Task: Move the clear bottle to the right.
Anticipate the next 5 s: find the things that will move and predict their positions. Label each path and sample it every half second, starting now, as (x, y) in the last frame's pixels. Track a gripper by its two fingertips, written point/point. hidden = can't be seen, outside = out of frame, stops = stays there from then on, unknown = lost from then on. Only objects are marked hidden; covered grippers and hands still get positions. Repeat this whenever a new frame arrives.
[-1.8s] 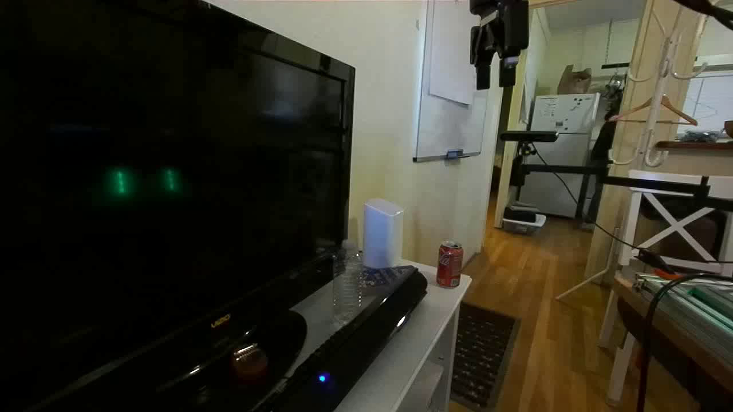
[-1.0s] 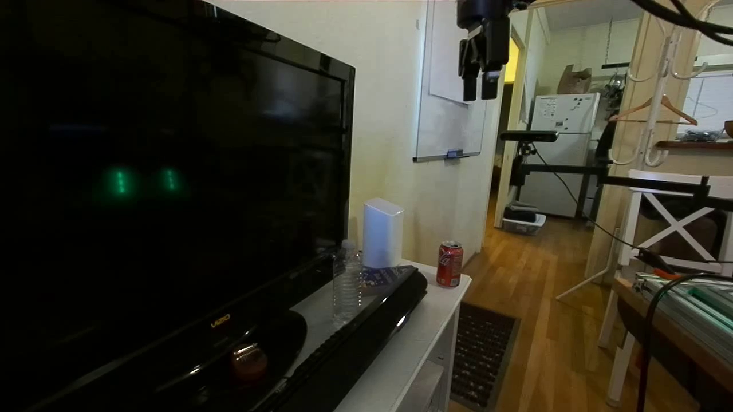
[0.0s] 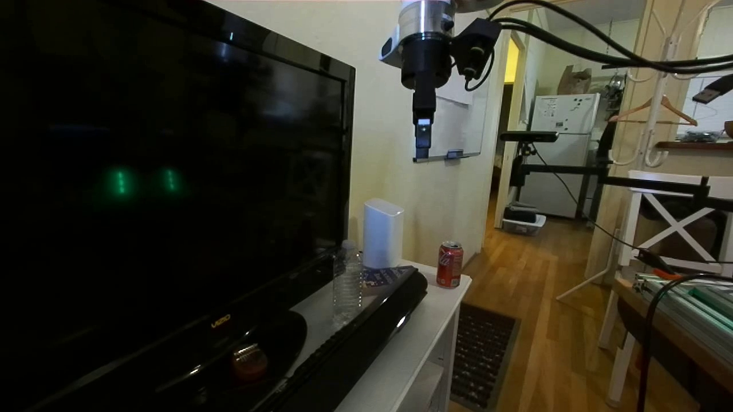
clear plastic bottle: (347, 284) (347, 284) (347, 284) (347, 284) (347, 284) (347, 284) (347, 284) (355, 270) (367, 251) (378, 231) (384, 229)
gripper: (423, 158)/(423, 150) (412, 172)/(408, 168) (397, 190)/(389, 192) (385, 206)/(374, 212) (371, 216)/(359, 223) (359, 225)/(346, 232) (351, 238)/(340, 244) (351, 245)/(344, 249) (356, 232)/(350, 234) (382, 189)/(374, 190) (393, 186)/(384, 186)

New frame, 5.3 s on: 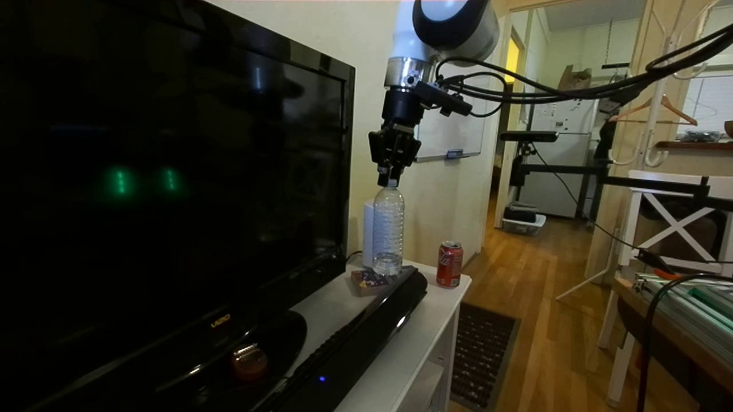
clear plastic bottle: (388, 229) (410, 204) (427, 195) (431, 204) (429, 219) (427, 234) (429, 239) (428, 243) stops
gripper: (394, 187)/(384, 187) (418, 171)/(409, 170) (440, 163)/(430, 162) (444, 176)/(434, 175) (439, 193)/(429, 191) (437, 206)/(428, 205) (439, 212)/(429, 210) (437, 216)/(428, 214) (437, 218)/(427, 216) (441, 211)/(418, 208) (447, 194)/(419, 196)

